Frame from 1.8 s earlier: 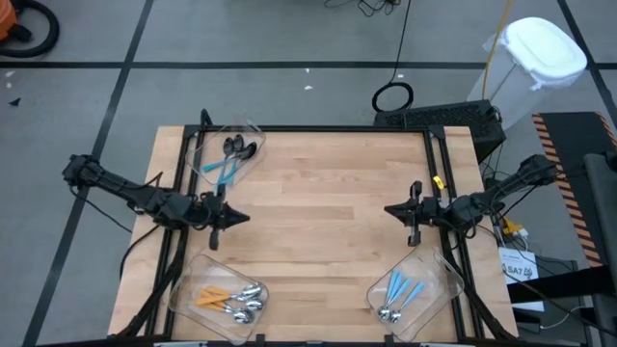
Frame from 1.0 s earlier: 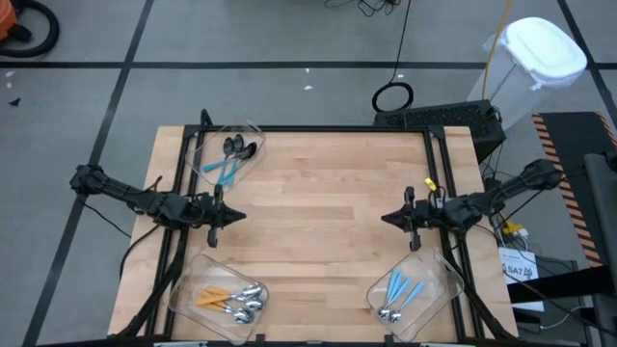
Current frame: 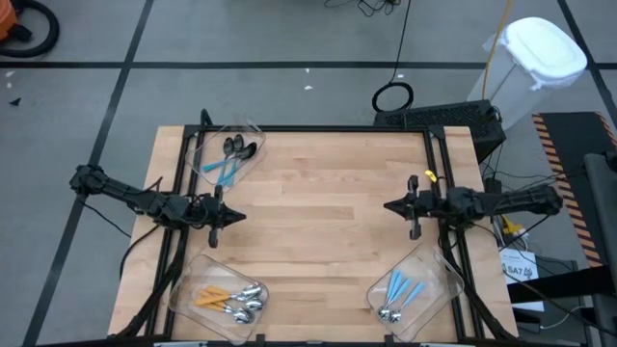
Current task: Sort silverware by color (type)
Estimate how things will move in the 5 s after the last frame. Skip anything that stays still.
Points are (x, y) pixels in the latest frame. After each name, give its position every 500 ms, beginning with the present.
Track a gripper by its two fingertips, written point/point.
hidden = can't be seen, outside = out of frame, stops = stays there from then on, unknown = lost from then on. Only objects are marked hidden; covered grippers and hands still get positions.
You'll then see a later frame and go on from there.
robot's left gripper: (247, 218)/(247, 218) (244, 218)/(244, 219) (239, 216)/(239, 216) (242, 209)/(242, 209) (242, 210)/(242, 210) (242, 204)/(242, 204) stops

